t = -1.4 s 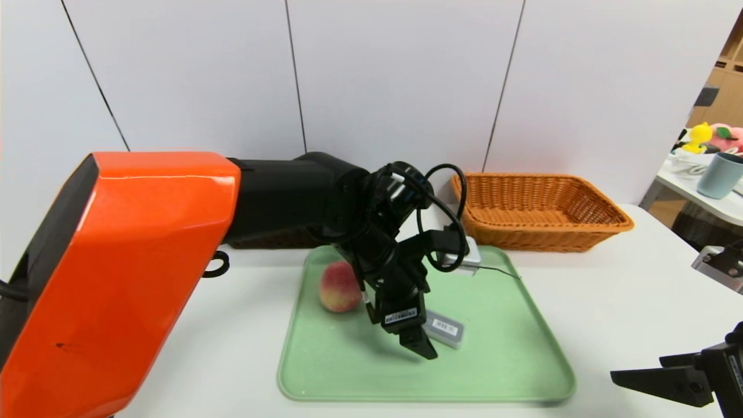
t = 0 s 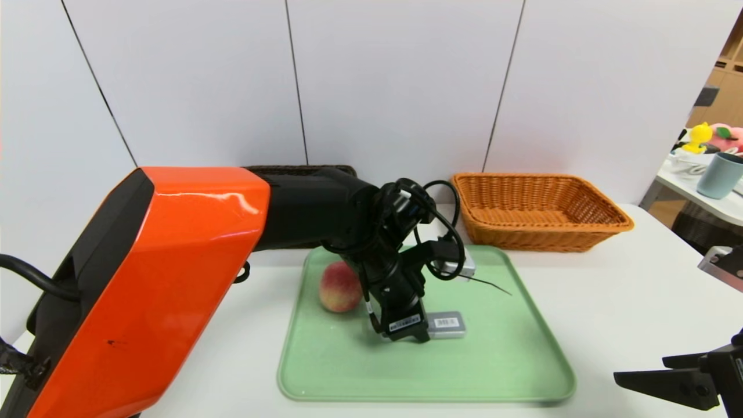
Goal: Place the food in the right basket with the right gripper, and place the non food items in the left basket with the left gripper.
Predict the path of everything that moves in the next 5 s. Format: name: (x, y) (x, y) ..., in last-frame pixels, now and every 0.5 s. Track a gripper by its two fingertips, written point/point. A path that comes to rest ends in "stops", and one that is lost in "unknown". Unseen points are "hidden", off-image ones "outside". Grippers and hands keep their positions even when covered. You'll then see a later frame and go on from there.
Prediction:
small gray box with label: (441, 325) (402, 271) (362, 217) (331, 174) hidden hidden hidden hidden hidden hidden hidden
robot's left gripper: (423, 316)/(428, 336) (423, 297)/(428, 314) (377, 206)/(384, 221) (317, 172)/(323, 184) (315, 177)/(327, 199) (304, 162)/(325, 192) (264, 194)/(297, 219) (228, 251)/(268, 280) (212, 269)/(251, 305) (209, 274)/(248, 314) (213, 277)/(251, 319)
robot's right gripper: (621, 381)/(666, 363) (624, 383)/(669, 364) (625, 386)/(670, 366) (626, 392)/(671, 373) (626, 392)/(671, 372) (626, 386)/(671, 366) (618, 339)/(660, 321) (553, 304)/(589, 280) (459, 293)/(494, 263) (381, 283)/(420, 253) (351, 281)/(391, 253)

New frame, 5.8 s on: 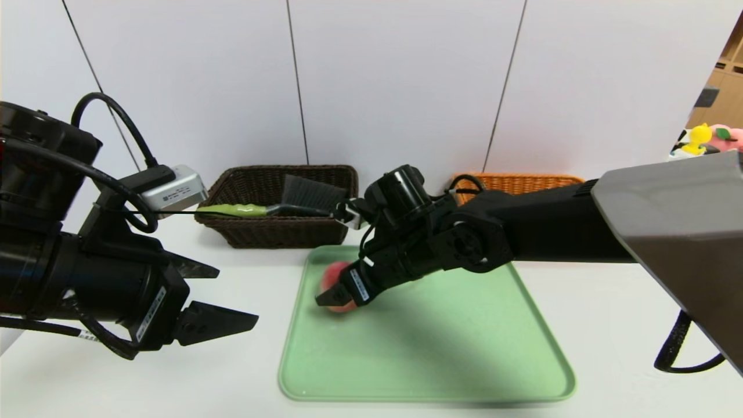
pink peach: (341, 287) (340, 287) (339, 282) (364, 238) (438, 174) (528, 158) (544, 180) (535, 191) (525, 206) stops
robot's left gripper: (215, 276)/(254, 317) (217, 276)/(255, 317) (217, 275)/(255, 316) (212, 267)/(251, 309) (206, 263)/(244, 306) (205, 263)/(242, 307) (208, 264)/(246, 309) (212, 264)/(251, 307) (215, 265)/(254, 308) (213, 258)/(252, 300) (190, 244)/(231, 288)
robot's right gripper: (323, 300)/(362, 270) (321, 307)/(360, 276) (327, 300)/(354, 279) (340, 251)/(368, 234) (435, 168)/(464, 160) (518, 163)/(546, 161) (530, 185)/(558, 184) (523, 195)/(550, 194) (512, 206)/(543, 203) (514, 195)/(551, 192) (541, 154)/(587, 150)

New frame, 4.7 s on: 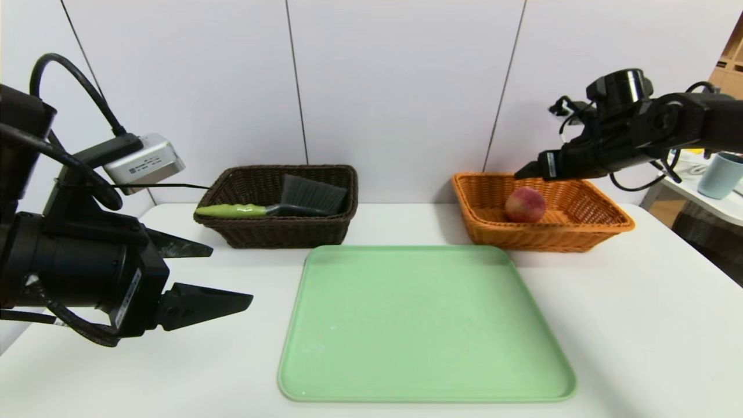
robot's left gripper: (208, 253)/(247, 296) (151, 233)/(199, 278) (42, 225)/(109, 264) outside/(54, 318) outside/(5, 385) outside outside outside outside outside outside
robot's right gripper: (522, 176)/(562, 173) (566, 143)/(618, 140) (658, 172)/(726, 167) outside outside outside outside outside outside outside outside

